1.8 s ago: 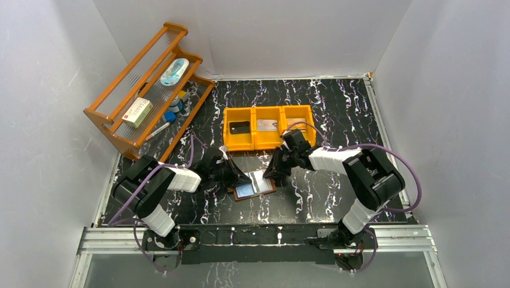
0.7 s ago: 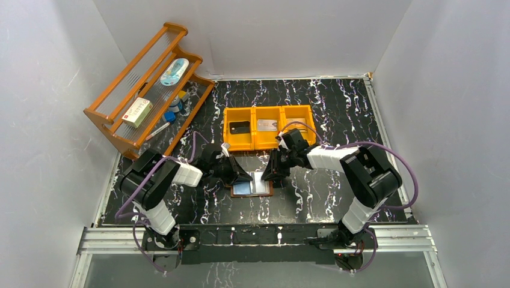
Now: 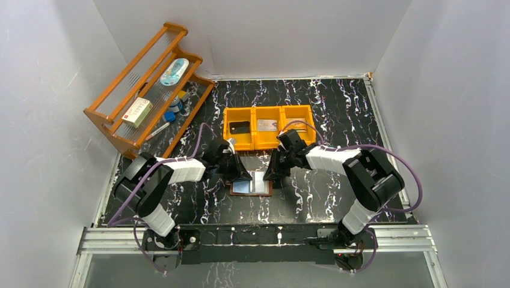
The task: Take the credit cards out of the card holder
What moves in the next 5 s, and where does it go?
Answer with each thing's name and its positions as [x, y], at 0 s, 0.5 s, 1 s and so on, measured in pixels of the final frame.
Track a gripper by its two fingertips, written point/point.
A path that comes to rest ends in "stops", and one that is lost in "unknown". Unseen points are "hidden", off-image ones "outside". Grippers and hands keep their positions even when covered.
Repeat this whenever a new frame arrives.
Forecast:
robot's left gripper: [250, 178]/[251, 177] [245, 178]/[246, 177] [242, 178]/[249, 175] [248, 180]/[255, 177] [252, 180]/[252, 180] [245, 181]/[245, 181] [239, 179]/[245, 177] [238, 180]/[245, 178] [240, 182]/[246, 180] [247, 183]/[247, 183] [246, 183]/[246, 182]
robot's right gripper: [265, 178]/[266, 178] [268, 177]/[271, 178] [260, 177]/[265, 178] [258, 178]/[261, 179] [261, 176]/[263, 177] [262, 177]/[266, 178] [262, 177]/[267, 177] [258, 177]/[263, 177] stops

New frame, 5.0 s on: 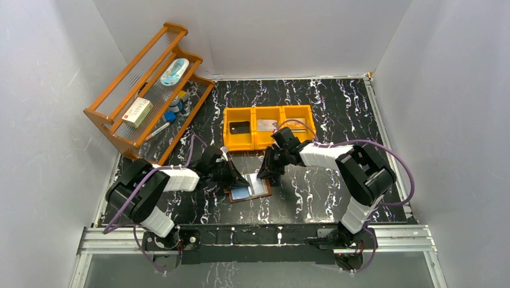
robot's left gripper: [249, 184]/[249, 184] [242, 183]/[243, 183] [242, 180]/[244, 180] [232, 177]/[241, 174] [232, 182]/[239, 180] [236, 184]/[240, 183] [242, 186]/[245, 183] [249, 190]/[250, 189] [243, 184]/[244, 184] [232, 177]/[238, 175] [229, 184]/[240, 181]

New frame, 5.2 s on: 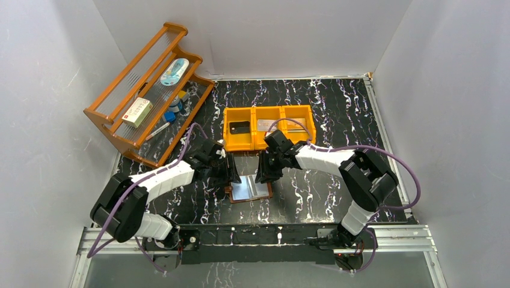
robot's right gripper: [256, 181]/[261, 181] [259, 180]/[265, 181] [260, 182]/[263, 182] [258, 184]/[260, 184] [257, 183]/[258, 183] [252, 177]/[253, 178] [238, 183]/[242, 183] [245, 182]/[250, 183] [245, 186]/[249, 187] [247, 188]/[248, 188] [253, 186]/[253, 186]

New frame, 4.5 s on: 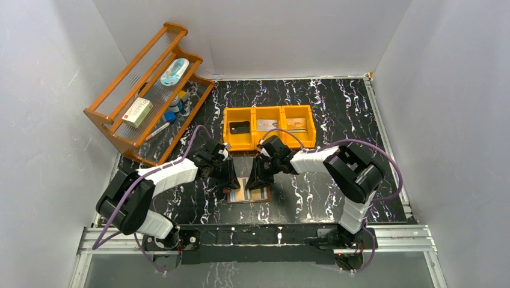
gold credit card with black stripe: [241, 189] [243, 189] [245, 189] [247, 189] [250, 189] [255, 188] stops
robot's left gripper: [236, 187]/[239, 187] [237, 188]/[240, 188] [237, 188]/[240, 188] [240, 189]/[242, 188] [242, 189]/[242, 189] [243, 189]/[243, 189] [243, 189]/[243, 189] [243, 189]/[243, 189] [242, 188]/[243, 188] [240, 178]/[248, 177] [249, 187]/[253, 187]
robot's right gripper: [246, 187]/[249, 188] [250, 188]/[250, 188] [253, 186]/[253, 186] [253, 186]/[253, 186] [255, 187]/[255, 187] [256, 188]/[256, 188] [263, 185]/[263, 185] [258, 187]/[259, 188] [261, 186]/[261, 186] stops

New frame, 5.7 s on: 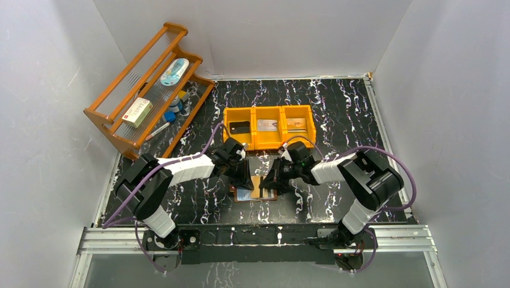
gold credit card with black stripe: [258, 187] [264, 185] [279, 155] [289, 135] [296, 126] stops
robot's left gripper: [251, 188]/[253, 188] [249, 188]/[253, 187] [238, 180]/[250, 179] [218, 173]/[240, 170] [210, 172]/[233, 169] [202, 166]/[226, 161] [201, 168]/[224, 163] [200, 171]/[224, 165] [201, 172]/[225, 166] [200, 173]/[223, 167] [197, 174]/[220, 165]
robot's right gripper: [260, 186]/[260, 186] [267, 184]/[267, 184] [279, 155]/[279, 155] [300, 125]/[300, 125] [302, 120]/[302, 120] [300, 119]/[300, 119] [298, 120]/[298, 120] [298, 124]/[300, 119] [292, 115]/[299, 106] [262, 141]/[275, 140] [248, 178]/[265, 176]

